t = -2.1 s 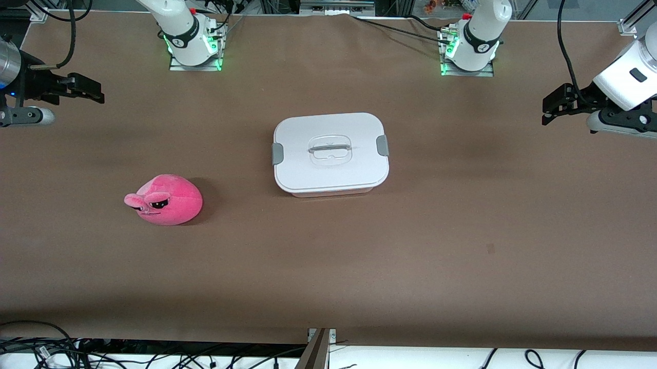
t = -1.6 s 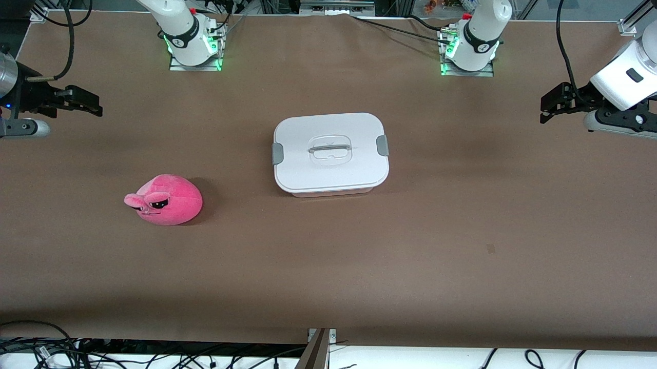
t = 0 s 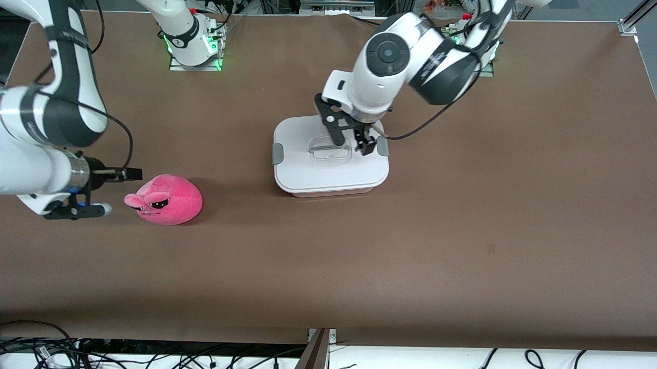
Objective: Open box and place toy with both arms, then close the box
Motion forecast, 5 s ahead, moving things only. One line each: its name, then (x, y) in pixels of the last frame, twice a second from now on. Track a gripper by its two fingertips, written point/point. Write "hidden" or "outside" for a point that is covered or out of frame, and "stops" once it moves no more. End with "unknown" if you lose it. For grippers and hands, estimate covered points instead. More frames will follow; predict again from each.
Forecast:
pink plush toy: (165, 200) (165, 200) (168, 202) (173, 205) (175, 206) (192, 197) (225, 179) (257, 161) (280, 152) (295, 153) (307, 156)
white box lid with grey handle: (331, 153) (331, 153) (331, 153) (331, 142) (356, 122) (409, 112) (463, 120) (517, 127) (536, 130) stops
robot's left gripper: (344, 119)/(358, 149) (325, 139)/(334, 166) (325, 143)/(329, 155) (328, 137)/(329, 139) (344, 110)/(345, 112) (426, 99)/(428, 101) (530, 118)/(531, 120) (532, 124)/(533, 126) stops
robot's right gripper: (105, 178)/(139, 176) (128, 190)/(159, 188) (134, 199)/(164, 197) (153, 206)/(166, 205) (159, 210)/(162, 209) (180, 196)/(182, 194) (222, 172)/(225, 169) (263, 151)/(264, 149) (287, 143)/(288, 141) (308, 152)/(319, 140) (303, 129)/(327, 108)

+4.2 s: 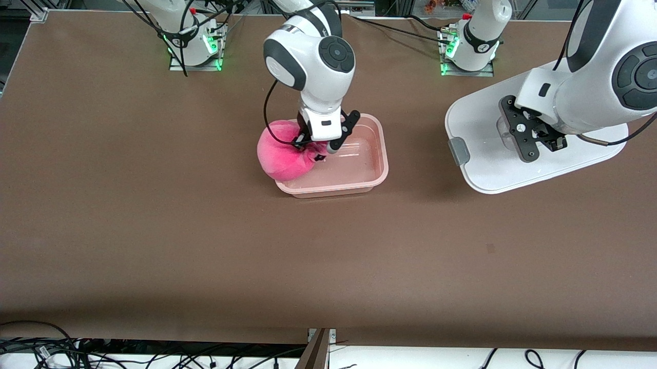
pink plush toy: (288, 151) (301, 154) (313, 158) (323, 161) (323, 161) hidden hidden hidden hidden hidden hidden
white box lid with grey handle: (536, 130) (534, 131) (532, 131) (516, 133) (433, 144) (378, 150) (340, 153) (330, 152) stops
robot's left gripper: (531, 124)/(532, 127) (529, 124)/(530, 127) (529, 125)/(530, 128) (519, 125)/(520, 128) (440, 135)/(440, 138) (353, 143)/(353, 146) (333, 149)/(334, 152) stops
robot's right gripper: (300, 147)/(305, 141) (309, 147)/(329, 128) (283, 120)/(310, 101) (200, 153)/(238, 142) (136, 162)/(177, 158) (97, 152)/(137, 148) (44, 122)/(88, 121) (55, 114)/(97, 112) (56, 122)/(97, 121) (54, 127)/(95, 126) (53, 127)/(94, 127)

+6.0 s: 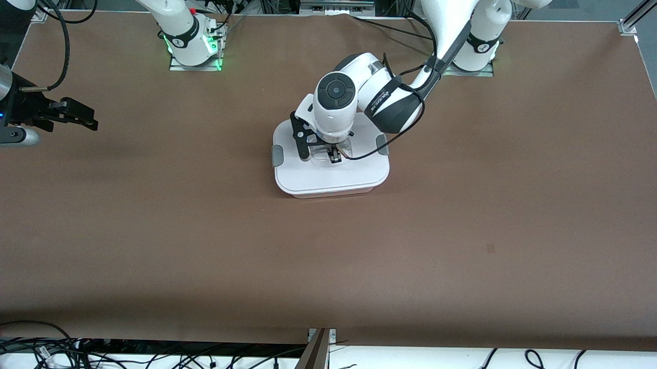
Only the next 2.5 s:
robot's left gripper: (330, 147)/(331, 150) (340, 126)/(348, 148) (417, 131)/(443, 157) (502, 129)/(541, 149) (547, 132)/(591, 141) (544, 127)/(588, 130)

